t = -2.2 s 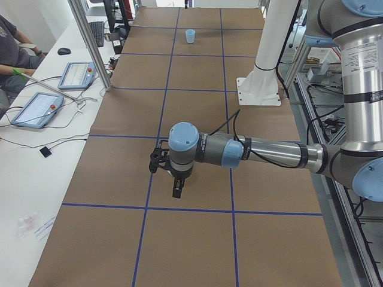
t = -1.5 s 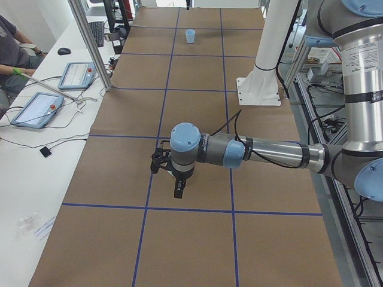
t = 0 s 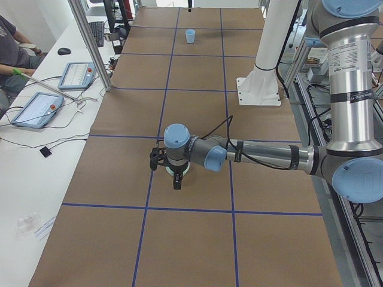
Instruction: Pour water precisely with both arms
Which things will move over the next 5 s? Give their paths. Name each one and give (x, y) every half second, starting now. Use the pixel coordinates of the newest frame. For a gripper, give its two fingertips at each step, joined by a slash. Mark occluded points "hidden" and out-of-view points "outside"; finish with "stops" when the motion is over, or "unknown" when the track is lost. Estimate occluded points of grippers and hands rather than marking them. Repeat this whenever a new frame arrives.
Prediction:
pale green bowl: (177, 168) (177, 168) (177, 168) (177, 168) hidden hidden hidden (174, 94) (178, 90) (184, 84) (185, 85)
robot's left gripper: (178, 185)/(180, 167) (177, 179)/(178, 162) (176, 180)/(178, 164) (176, 182)/(177, 166) (176, 181)/(177, 170) (176, 167)/(176, 167) (170, 137)/(170, 137) (175, 108)/(175, 108) (185, 93)/(185, 93) (186, 90)/(186, 90) (189, 91)/(189, 90)

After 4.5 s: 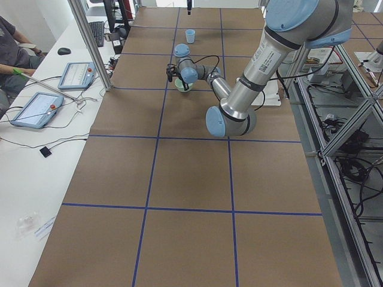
robot's left gripper: (186, 90)/(186, 90) (189, 91)/(189, 90) (189, 92)/(189, 91) (189, 93)/(187, 86) (186, 84)/(184, 73) (183, 83)/(180, 71) (182, 84)/(180, 72) stops
robot's right gripper: (190, 14)/(189, 9) (190, 14)/(189, 9) (190, 14)/(189, 9) (190, 14)/(189, 9) (191, 16)/(189, 11) (195, 20)/(191, 17) (195, 23)/(190, 20) (196, 27)/(190, 24) (196, 31)/(190, 26) (196, 32)/(190, 28) (195, 34)/(189, 30)

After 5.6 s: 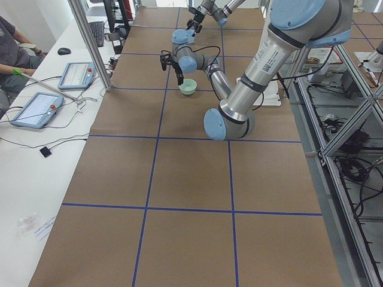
light blue cup: (190, 36) (190, 36) (190, 36) (190, 36) (190, 36) (190, 36) (190, 36) (185, 38) (181, 40) (177, 43) (181, 52)
robot's left gripper: (180, 85)/(177, 73) (179, 85)/(177, 73) (180, 86)/(177, 74) (180, 86)/(177, 74) (180, 87)/(177, 75) (180, 87)/(178, 75) (180, 87)/(178, 75) (180, 86)/(178, 74) (176, 92)/(174, 80) (170, 104)/(169, 92) (169, 108)/(168, 97)
robot's right gripper: (193, 35)/(187, 31) (192, 36)/(187, 31) (192, 36)/(187, 32) (193, 37)/(187, 32) (193, 37)/(187, 33) (193, 37)/(187, 33) (192, 37)/(187, 34) (188, 37)/(184, 34) (179, 37)/(175, 33) (179, 47)/(175, 41) (186, 62)/(181, 55)

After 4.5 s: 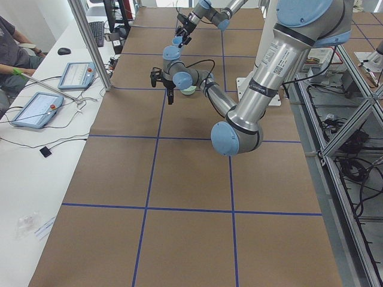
light blue cup: (177, 42) (181, 51) (184, 60) (187, 69) (188, 69) (189, 68) stops
robot's left gripper: (170, 104)/(169, 92) (169, 108)/(168, 96) (163, 119)/(164, 107) (158, 129)/(160, 116) (158, 131)/(160, 117) (158, 132)/(160, 119) (159, 134)/(161, 120) (159, 134)/(161, 121) (159, 135)/(161, 121) (159, 134)/(161, 121) (158, 129)/(160, 115)
robot's right gripper: (179, 47)/(175, 41) (186, 62)/(181, 55) (190, 70)/(185, 61) (189, 75)/(184, 67) (189, 73)/(184, 65) (192, 72)/(185, 64) (192, 71)/(186, 63) (191, 69)/(185, 62) (190, 68)/(184, 61) (190, 71)/(184, 63) (191, 71)/(186, 62)

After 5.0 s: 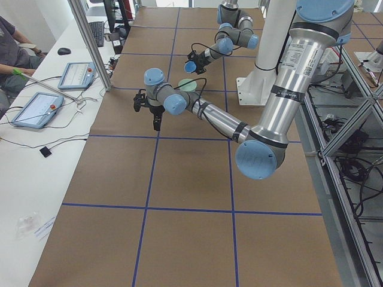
light blue cup: (190, 66) (187, 60) (184, 54) (185, 48) (185, 42) (186, 38) stops
robot's left gripper: (158, 129)/(160, 115) (159, 124)/(161, 110) (159, 124)/(161, 110) (159, 124)/(161, 110) (159, 123)/(161, 109) (158, 123)/(161, 109) (159, 121)/(161, 107) (159, 121)/(161, 107) (159, 121)/(161, 107) (160, 121)/(161, 108) (172, 105)/(172, 93)
robot's right gripper: (191, 71)/(186, 62) (187, 65)/(184, 57) (183, 49)/(183, 44) (184, 41)/(186, 37) (184, 41)/(187, 36) (184, 39)/(186, 35) (185, 38)/(186, 35) (184, 37)/(186, 32) (184, 32)/(186, 28) (182, 22)/(183, 17) (182, 12)/(181, 6)

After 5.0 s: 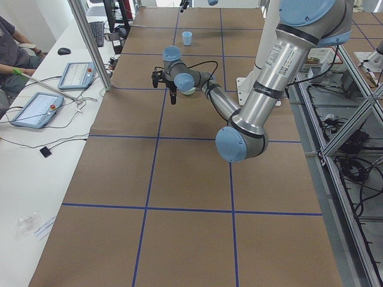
pale green bowl: (187, 87) (187, 87) (186, 87) (184, 86) (181, 91) (181, 118) (181, 145) (181, 160) (181, 164) stops
robot's left gripper: (173, 104)/(173, 92) (184, 96)/(184, 86) (188, 98)/(188, 89) (188, 94)/(188, 93) (181, 94)/(181, 94) (178, 127)/(178, 127) (179, 157)/(179, 157) (179, 170)/(179, 169) (179, 173)/(180, 172) (170, 177)/(173, 165) (158, 178)/(163, 161)

